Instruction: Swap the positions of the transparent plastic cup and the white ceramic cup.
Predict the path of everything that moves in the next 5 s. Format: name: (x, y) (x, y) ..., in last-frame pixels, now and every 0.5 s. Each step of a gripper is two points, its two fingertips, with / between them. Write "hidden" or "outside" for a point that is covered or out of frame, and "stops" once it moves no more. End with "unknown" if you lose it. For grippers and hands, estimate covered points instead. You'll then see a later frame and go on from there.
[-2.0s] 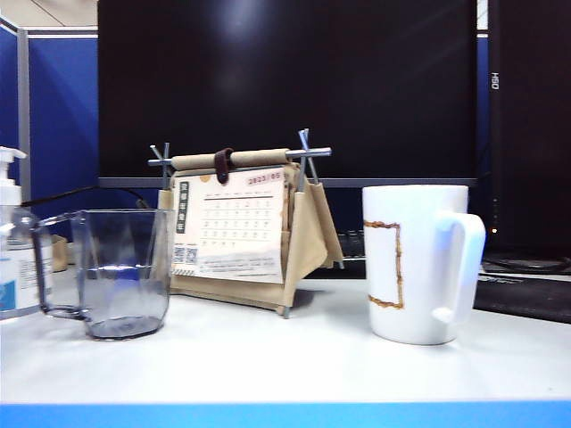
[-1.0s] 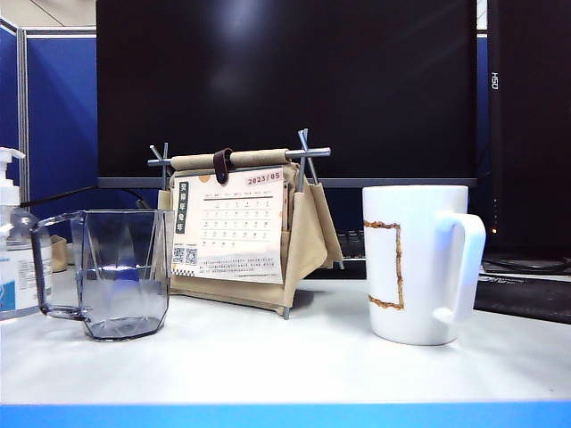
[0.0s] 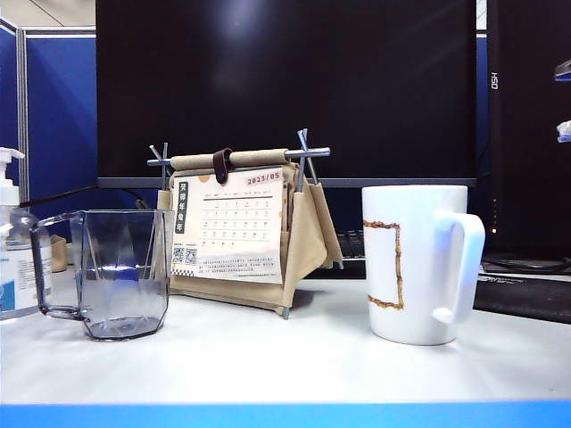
transparent plastic cup: (114, 273) (114, 273) (114, 273) (114, 273) (114, 273) (118, 273) (116, 266) (119, 252) (134, 266) (186, 259) (182, 261)
robot's left gripper: outside outside outside outside/(29, 241) (17, 258)/(50, 248) (44, 281)/(76, 272) (72, 278)/(77, 276) (82, 282)/(84, 281) (100, 305)/(101, 304) (149, 292)/(151, 291) (145, 282)/(147, 281)
robot's right gripper: (556, 79)/(563, 133) (556, 79)/(563, 133) (555, 76)/(562, 131) (556, 73)/(561, 129) (556, 73)/(561, 129) (556, 73)/(561, 129) (556, 73)/(561, 129) (554, 91)/(567, 168) (557, 137)/outside (541, 78)/(566, 156) (475, 120)/(523, 162)

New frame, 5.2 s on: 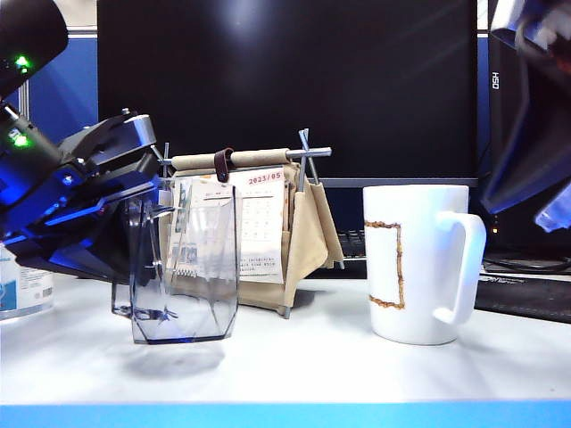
transparent plastic cup: (180, 261) (180, 261) (179, 262) (178, 263) (178, 264) (178, 267) (178, 266) (178, 266) (179, 260) (178, 251) (177, 246)
white ceramic cup: (421, 264) (421, 264) (422, 264) (427, 262) (430, 261) (427, 260) (427, 259) (433, 260) (443, 260) (441, 259) (435, 258)
robot's left gripper: (142, 285)/(143, 285) (141, 285)/(142, 285) (141, 285)/(142, 284) (140, 285)/(142, 284) (141, 285)/(143, 285) (140, 290)/(141, 290) (140, 289)/(142, 289) (141, 288)/(142, 288) (141, 288)/(142, 287) (142, 270)/(144, 269) (140, 269)/(142, 269)
robot's right gripper: (483, 205)/(540, 225) (444, 215)/(501, 230) (432, 244)/(490, 252) (467, 263)/(524, 264) (467, 266)/(506, 267) (459, 323)/(499, 321) (467, 320)/(507, 316) (492, 269)/(531, 265) (503, 256)/(529, 254) (512, 281)/(520, 280) (522, 266)/(559, 261)

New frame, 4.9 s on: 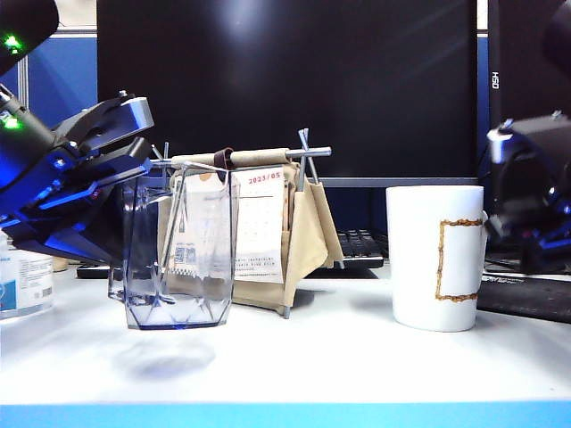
white ceramic cup: (435, 258) (435, 258) (435, 258) (432, 257) (427, 256) (412, 256) (391, 256) (395, 256) (397, 254) (394, 252) (392, 249)
robot's right gripper: (522, 279)/(561, 272) (514, 251)/(549, 251) (492, 251)/(524, 253) (480, 271)/(511, 273) (470, 270)/(501, 273) (427, 280)/(458, 287) (430, 273)/(461, 277) (429, 254)/(459, 254) (427, 278)/(457, 277) (427, 265)/(445, 265) (425, 263)/(429, 263)

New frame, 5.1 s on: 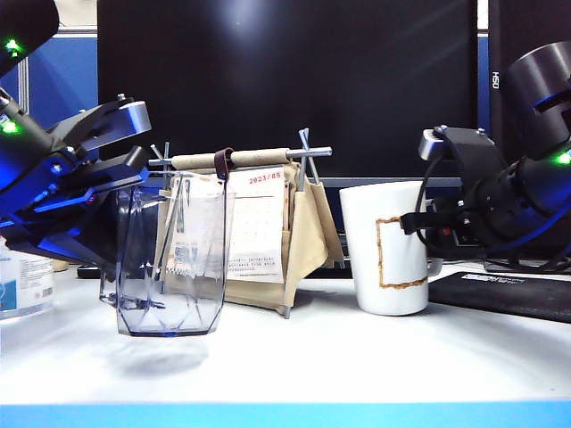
transparent plastic cup: (169, 253) (171, 251) (178, 243) (186, 231) (249, 198) (326, 177) (397, 183) (437, 197) (481, 223) (481, 238) (473, 247)
white ceramic cup: (392, 248) (399, 247) (415, 241) (423, 203) (434, 153) (443, 99) (443, 42) (445, 21) (458, 15) (473, 8) (472, 7)
tent-shaped desk calendar: (247, 229) (247, 229) (247, 229) (247, 229) (247, 229) (247, 229) (248, 229) (251, 229) (264, 235) (276, 242) (275, 241)
robot's left gripper: (132, 272)/(134, 271) (132, 272)/(134, 271) (140, 264)/(142, 264) (144, 264)/(146, 264) (201, 219)/(203, 218) (290, 208)/(292, 207) (364, 224)/(366, 223) (389, 220)/(391, 219) (455, 248)/(457, 247) (427, 248)/(429, 248) (427, 248)/(428, 248)
robot's right gripper: (426, 260)/(429, 260) (429, 265)/(432, 265) (450, 246)/(453, 246) (458, 216)/(462, 216) (476, 163)/(479, 163) (487, 108)/(491, 108) (487, 52)/(490, 52) (487, 34)/(490, 35) (504, 20)/(508, 21) (517, 18)/(520, 18) (517, 17)/(520, 17)

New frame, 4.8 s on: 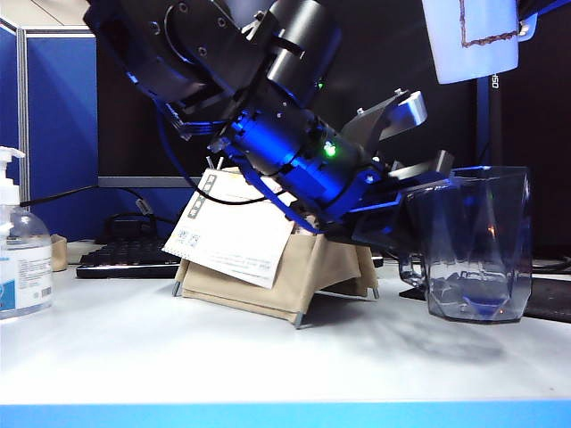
transparent plastic cup: (471, 243) (477, 253) (513, 284) stops
white ceramic cup: (472, 7) (472, 7) (472, 7) (469, 5) (467, 2) (418, 2) (335, 6) (220, 52) (105, 98) (93, 177) (93, 238)
robot's left gripper: (425, 248)/(427, 248) (427, 249)/(433, 249) (422, 247)/(441, 246) (411, 239)/(432, 237) (392, 180)/(412, 177) (291, 68)/(318, 64) outside outside outside outside outside
robot's right gripper: (517, 17)/(520, 17) (516, 17)/(520, 17) (516, 17)/(519, 17) (513, 16)/(516, 17) (511, 1)/(514, 1) outside (362, 17)/(365, 19) (200, 45)/(203, 48) (145, 128)/(148, 130) (138, 187)/(142, 188) (141, 242)/(144, 243)

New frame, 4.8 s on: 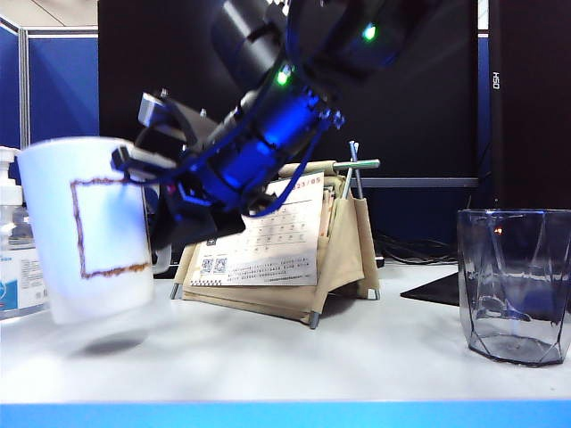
white ceramic cup: (94, 229) (92, 252) (87, 264) (84, 269) stops
robot's right gripper: (140, 236)/(143, 237) (139, 260)/(142, 261) (130, 263)/(150, 267) (136, 274)/(173, 281) (179, 94)/(204, 105) outside outside (545, 163)/(545, 163) (546, 236)/(546, 236) (546, 235)/(546, 235) outside

